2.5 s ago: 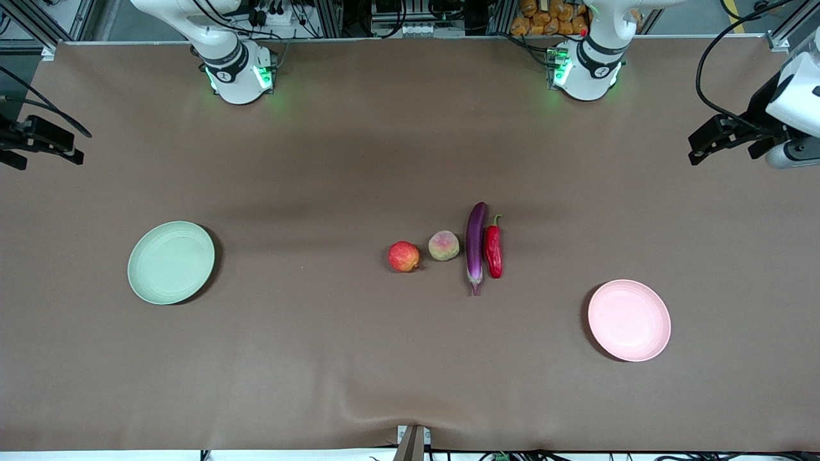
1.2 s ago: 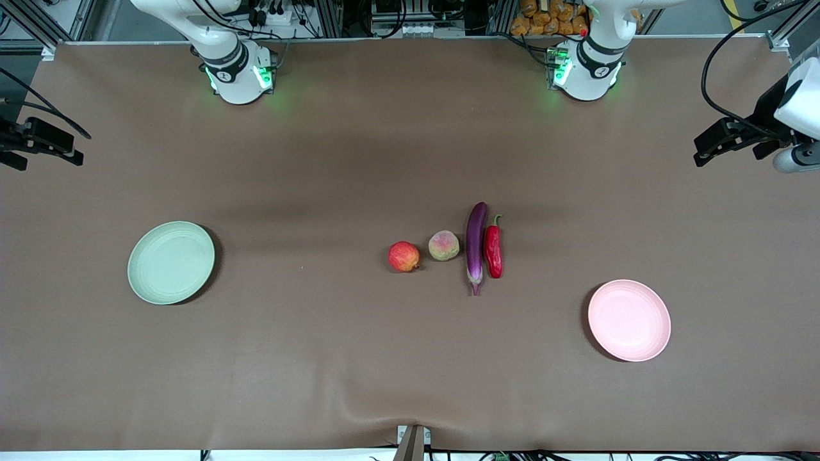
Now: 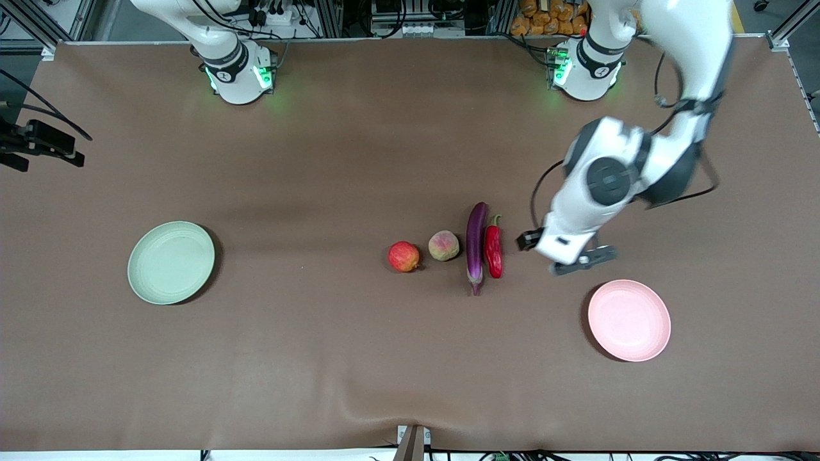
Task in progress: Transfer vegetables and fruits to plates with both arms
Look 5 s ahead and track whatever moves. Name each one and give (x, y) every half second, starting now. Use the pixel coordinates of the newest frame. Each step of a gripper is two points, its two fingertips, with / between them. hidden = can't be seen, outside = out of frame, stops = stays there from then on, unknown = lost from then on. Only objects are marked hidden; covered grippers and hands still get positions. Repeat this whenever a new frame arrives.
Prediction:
red pomegranate: (405, 257) (405, 257) (405, 257) (405, 257) (405, 257) (405, 257) (405, 257) (405, 257) (405, 257) (371, 263) (280, 264)
red chili pepper: (493, 248) (493, 248) (493, 248) (512, 251) (556, 257) (601, 264) (645, 284) (651, 306) (643, 311) stops
robot's left gripper: (526, 246)/(562, 235) (494, 251)/(527, 241) (489, 248)/(521, 239) (487, 252)/(515, 244) (510, 256)/(522, 252) (595, 273)/(607, 268) (638, 291)/(650, 286) (644, 312)/(655, 307) (633, 319)/(661, 309) (546, 302)/(577, 287) (482, 266)/(514, 256)
robot's right gripper: (31, 167)/(82, 163) (50, 184)/(97, 181) (52, 193)/(97, 192) (77, 190)/(120, 193) (163, 193)/(201, 207) (269, 215)/(300, 238) (359, 234)/(383, 259) (384, 246)/(403, 270) (391, 243)/(409, 267) (373, 256)/(390, 278) (263, 257)/(288, 276)

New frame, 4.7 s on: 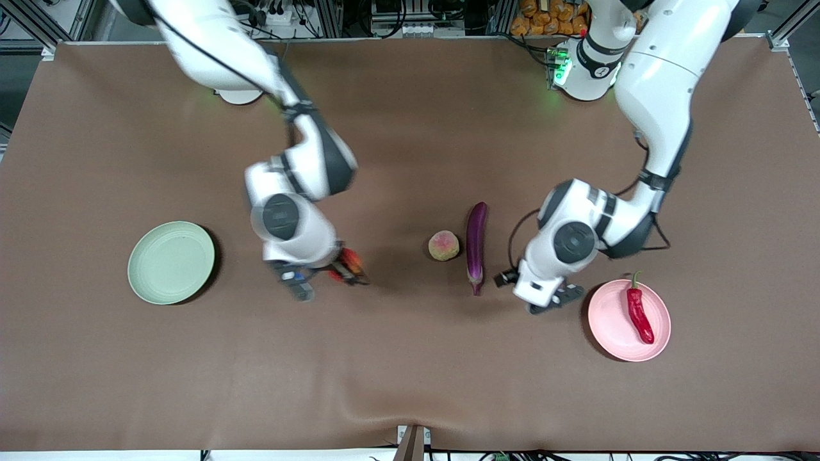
red pomegranate: (346, 266) (236, 261) (176, 248) (161, 239) (166, 240) stops
pink-green peach: (443, 246) (443, 246) (443, 246) (443, 246) (443, 246) (443, 246) (443, 246) (443, 246) (443, 246) (437, 247) (410, 254)
purple eggplant: (475, 247) (475, 247) (478, 248) (504, 259) (582, 291) (647, 320) (628, 333) stops
robot's left gripper: (506, 282)/(538, 269) (467, 257)/(499, 249) (466, 253)/(487, 248) (488, 263)/(501, 259) (625, 302)/(638, 299) (641, 328)/(653, 324) (633, 338)/(649, 331) (632, 337)/(664, 324) (687, 279)/(736, 270) (698, 207)/(753, 199) (678, 171)/(733, 163)
robot's right gripper: (333, 254)/(353, 276) (213, 255)/(240, 269) (157, 248)/(183, 254) (146, 237)/(170, 242) (150, 234)/(178, 240) (197, 234)/(224, 249) (291, 225)/(315, 250) (399, 224)/(415, 252) (429, 238)/(442, 266) (441, 232)/(454, 254) (385, 242)/(399, 263)

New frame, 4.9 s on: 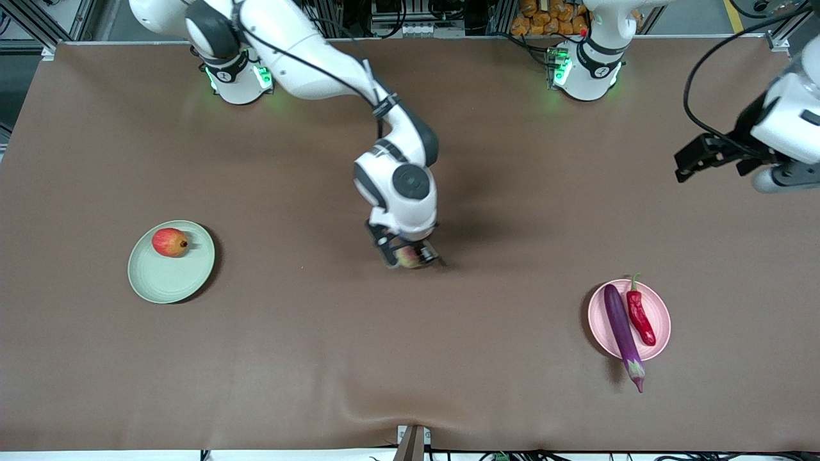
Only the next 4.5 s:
pink-green peach: (410, 254) hidden hidden (179, 269) stops
robot's left gripper: (679, 177)/(735, 170) (687, 159)/(741, 150) (672, 142)/(725, 137) (669, 140)/(721, 135) (669, 140)/(721, 136) (673, 141)/(725, 136) (679, 144)/(731, 138) (673, 144)/(725, 138) (677, 152)/(730, 146) (674, 152)/(727, 147)
robot's right gripper: (406, 241)/(419, 261) (307, 244)/(327, 265) (204, 249)/(229, 264) (166, 262)/(188, 272) (165, 258)/(194, 270) (130, 247)/(167, 257) (112, 227)/(156, 233) (84, 210)/(134, 212) (65, 159)/(120, 158) (64, 142)/(118, 135)

